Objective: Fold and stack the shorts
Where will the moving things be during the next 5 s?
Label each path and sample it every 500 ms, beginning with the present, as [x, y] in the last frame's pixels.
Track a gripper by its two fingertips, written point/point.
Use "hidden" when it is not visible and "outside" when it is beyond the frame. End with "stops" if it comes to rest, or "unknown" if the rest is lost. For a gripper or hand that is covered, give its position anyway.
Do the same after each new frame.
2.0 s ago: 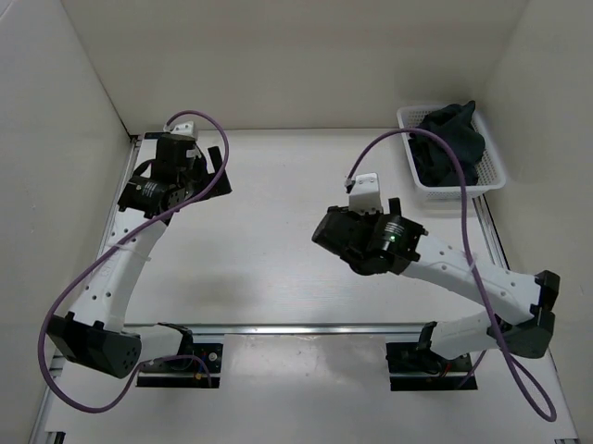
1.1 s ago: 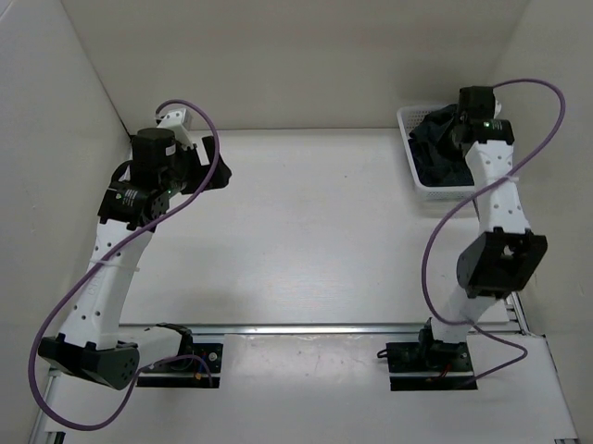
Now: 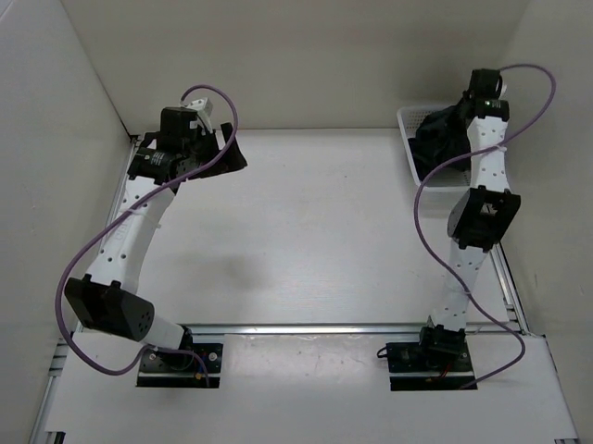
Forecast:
dark shorts: [445, 142] [374, 134] [322, 256] [321, 260] [319, 257] [314, 247] [275, 127] [294, 196] [297, 207] stops
robot's left gripper: [215, 168]/[244, 162] [146, 160]/[175, 143] [180, 184]/[207, 172] [256, 251]/[275, 246] [256, 264]/[270, 259] [245, 226]/[245, 226] [188, 116]/[188, 116] [207, 213]/[214, 208] [245, 229]/[269, 221] [263, 248]/[278, 245] [268, 250]/[271, 250]
robot's right gripper: [450, 128]/[450, 128] [390, 48]/[390, 48] [347, 181]/[371, 186] [355, 215]/[370, 218] [307, 191]/[332, 190] [314, 183]/[314, 183] [344, 105]/[344, 105] [378, 242]/[396, 246] [363, 201]/[382, 206] [325, 180]/[345, 189] [325, 182]/[325, 182]

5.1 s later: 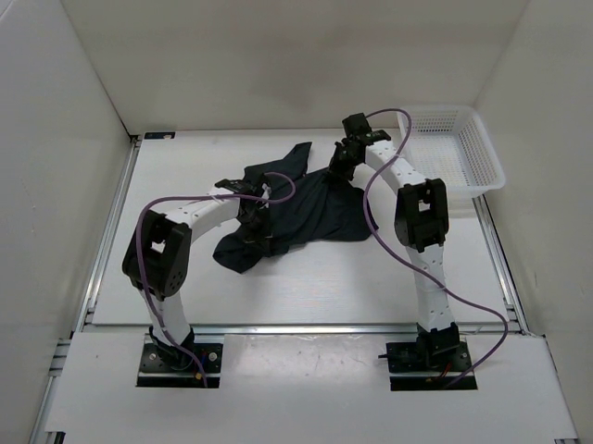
dark shorts: [297, 207] [299, 174] [301, 206] [301, 217] [301, 217] [300, 205] [309, 137] [285, 188] [296, 227] [296, 227] [300, 187]
robot's left gripper: [268, 250]/[268, 250] [234, 150]/[234, 150] [225, 256]/[238, 252] [215, 276]/[240, 260] [231, 263]/[235, 261] [231, 252]/[231, 252] [202, 103]/[202, 103] [201, 254]/[220, 238] [191, 261]/[213, 241] [206, 280]/[219, 267] [213, 217]/[213, 217]
robot's right gripper: [325, 182]/[325, 182] [334, 127]/[334, 127] [366, 266]/[391, 275] [364, 269]/[388, 289] [365, 256]/[380, 276] [369, 256]/[369, 256] [390, 96]/[390, 96] [361, 262]/[379, 270] [367, 270]/[386, 290] [358, 280]/[368, 299] [369, 220]/[369, 220]

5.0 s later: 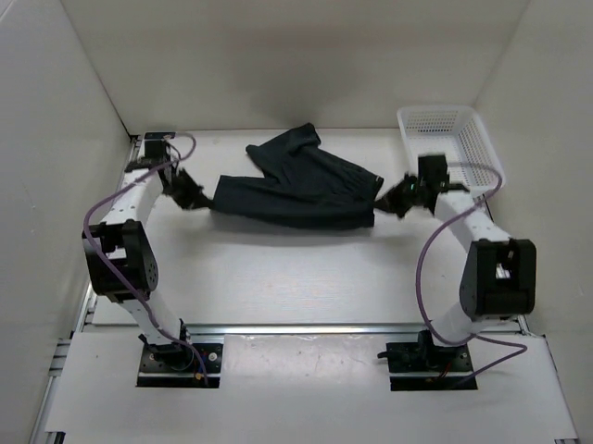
dark shorts: [300, 186] [291, 184] [296, 236] [296, 238] [296, 238] [295, 237] [290, 236] [281, 231] [285, 228] stops
robot's left gripper: [212, 205]/[212, 205] [205, 188]/[205, 188] [188, 227]/[205, 210] [218, 186]/[237, 175] [243, 186]/[261, 178] [249, 193]/[249, 193] [231, 196]/[231, 196] [206, 207]/[209, 205] [208, 168]/[224, 160] [191, 201]/[210, 190] [193, 264]/[209, 250]
robot's right gripper: [371, 205]/[371, 205] [379, 196]/[379, 196] [376, 247]/[395, 258] [375, 214]/[391, 223] [374, 207]/[390, 215] [375, 208]/[399, 218] [374, 207]/[381, 209] [361, 194]/[362, 194] [362, 185]/[363, 185] [352, 171]/[376, 177] [355, 223]/[375, 230]

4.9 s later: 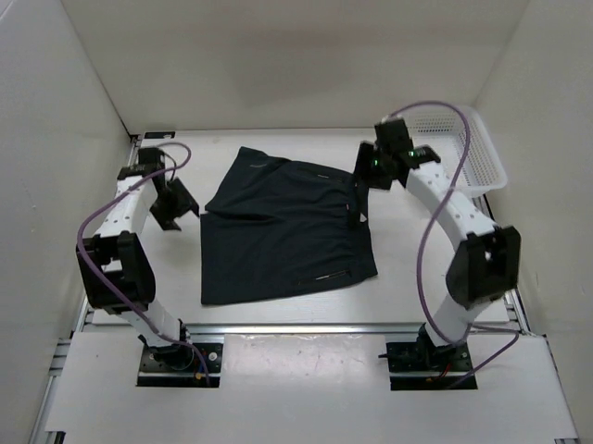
dark shorts: [285, 228] [285, 228] [285, 228] [285, 227] [285, 225] [294, 216] [293, 202] [298, 191] stops
robot's left gripper: [181, 229]/[198, 216] [201, 297]/[217, 279] [207, 311]/[219, 296] [209, 296]/[209, 296] [207, 281]/[207, 281] [203, 264]/[203, 264] [212, 164]/[212, 164] [230, 133]/[242, 123] [206, 167]/[228, 152] [211, 211]/[233, 197] [220, 205]/[220, 205]
robot's right gripper: [352, 181]/[369, 186] [360, 266]/[381, 277] [357, 266]/[378, 279] [355, 277]/[372, 291] [365, 272]/[365, 272] [382, 278]/[382, 278] [382, 215]/[382, 215] [372, 169]/[393, 182] [369, 203]/[394, 217] [364, 212]/[385, 230] [360, 200]/[375, 218]

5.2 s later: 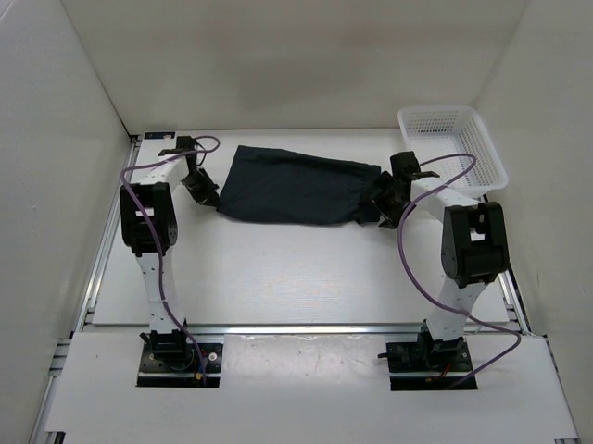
dark shorts: [300, 187] [279, 200] [278, 200] [281, 210] [290, 235] [290, 241] [289, 240] [295, 240] [316, 241] [322, 242] [324, 243]
robot's left gripper: [218, 206]/[218, 206] [198, 223]/[198, 223] [197, 225]/[197, 225] [195, 226]/[195, 226] [198, 252]/[200, 251] [177, 233]/[195, 218] [184, 238]/[199, 226] [206, 245]/[221, 235] [218, 245]/[232, 236] [221, 241]/[234, 233] [221, 241]/[235, 233]
robot's right gripper: [361, 204]/[380, 224] [350, 212]/[370, 232] [341, 209]/[356, 225] [353, 220]/[353, 220] [366, 265]/[381, 277] [371, 252]/[395, 266] [367, 252]/[372, 254] [384, 248]/[384, 248] [403, 223]/[403, 223] [390, 215]/[390, 215] [405, 246]/[435, 257]

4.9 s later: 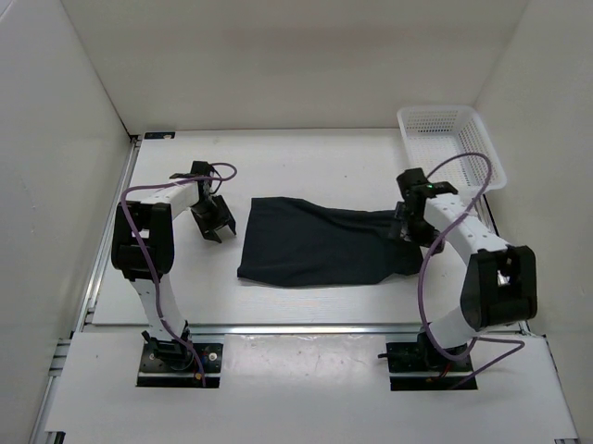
dark shorts: [324, 243] [324, 243] [323, 242] [318, 241] [313, 239] [300, 238] [277, 240] [264, 243] stops
robot's left gripper: [221, 241]/[235, 233] [223, 241]/[236, 233] [227, 231]/[241, 224] [227, 227]/[242, 219] [216, 236]/[230, 229] [233, 237]/[247, 230] [228, 237]/[246, 228] [196, 228]/[210, 219] [236, 230]/[260, 226] [239, 235]/[260, 232] [251, 236]/[252, 236]
robot's right gripper: [401, 245]/[432, 253] [405, 256]/[428, 277] [403, 252]/[419, 270] [403, 259]/[403, 259] [408, 236]/[408, 236] [379, 206]/[379, 206] [250, 223]/[270, 213] [315, 215]/[341, 212] [316, 237]/[344, 238] stops

